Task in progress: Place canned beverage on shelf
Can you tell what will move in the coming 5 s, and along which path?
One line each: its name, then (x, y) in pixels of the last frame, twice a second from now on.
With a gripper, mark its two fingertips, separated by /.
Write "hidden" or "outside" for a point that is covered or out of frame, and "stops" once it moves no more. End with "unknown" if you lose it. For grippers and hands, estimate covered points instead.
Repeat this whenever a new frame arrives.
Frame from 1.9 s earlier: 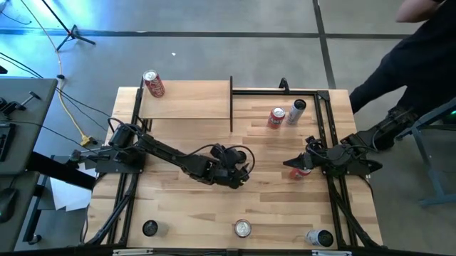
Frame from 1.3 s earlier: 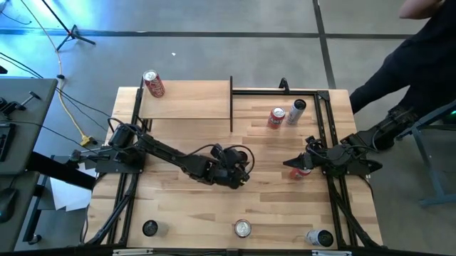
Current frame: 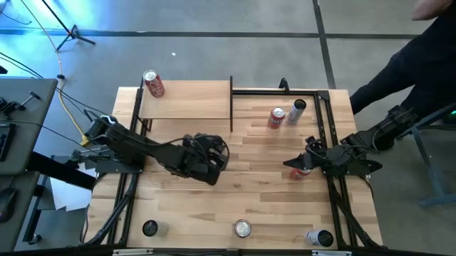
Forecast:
robot's left gripper: (213, 136)/(222, 141) (194, 118)/(204, 122) (183, 97)/(194, 98) (175, 86)/(186, 86) (169, 77)/(180, 77) (166, 72)/(177, 71) (164, 69)/(175, 68) (167, 67)/(178, 66) (167, 68)/(178, 68) stops

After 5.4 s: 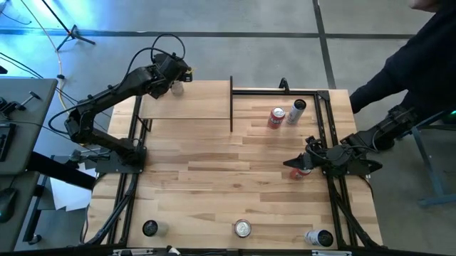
robot's left gripper: (164, 70)/(179, 69) (163, 69)/(178, 69) (162, 80)/(177, 79) (170, 98)/(184, 99) (187, 137)/(200, 143) (212, 166)/(224, 177) (224, 185)/(233, 198) (216, 195)/(224, 209) (219, 214)/(225, 231) (222, 207)/(228, 223) (236, 185)/(243, 198)

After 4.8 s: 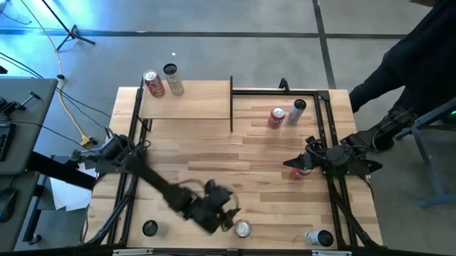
robot's left gripper: (234, 192)/(241, 206) (217, 174)/(226, 185) (180, 176)/(193, 184) (160, 192)/(172, 200) (162, 194)/(173, 203) (149, 213)/(163, 217) (141, 228)/(157, 227) (144, 232)/(161, 228) (145, 233)/(162, 227) (143, 236)/(160, 228) (143, 233)/(158, 223)

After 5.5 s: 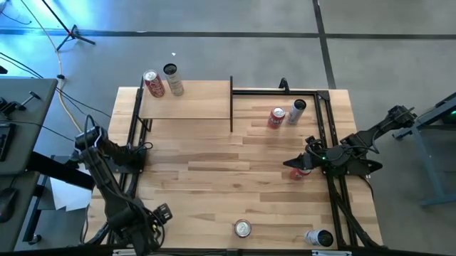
robot's left gripper: (145, 233)/(160, 223) (146, 230)/(161, 221) (149, 227)/(160, 223) (146, 220)/(157, 216) (151, 187)/(162, 183) (168, 154)/(178, 153) (175, 143)/(186, 143) (181, 142)/(190, 141) stops

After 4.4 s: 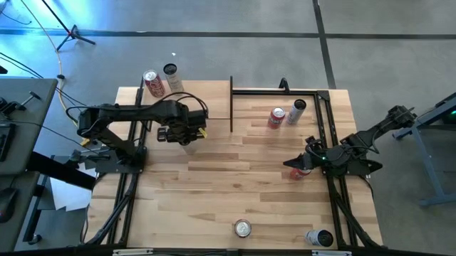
robot's left gripper: (180, 140)/(190, 139) (179, 140)/(191, 139) (177, 140)/(192, 139) (177, 137)/(196, 136) (172, 137)/(192, 137) (175, 141)/(195, 145) (179, 152)/(198, 158) (176, 158)/(195, 164) stops

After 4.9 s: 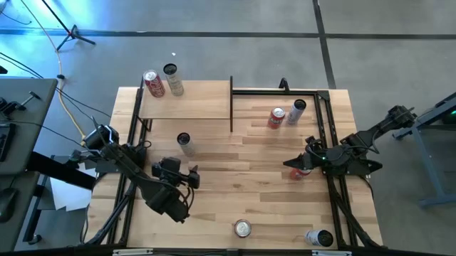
robot's left gripper: (178, 160)/(197, 165) (178, 154)/(196, 159) (182, 152)/(200, 157) (181, 146)/(198, 150) (182, 145)/(195, 149) (185, 147)/(192, 149) (181, 146)/(194, 149) (180, 138)/(197, 142) (184, 134)/(199, 137) (188, 136)/(197, 139) (183, 135)/(193, 137)

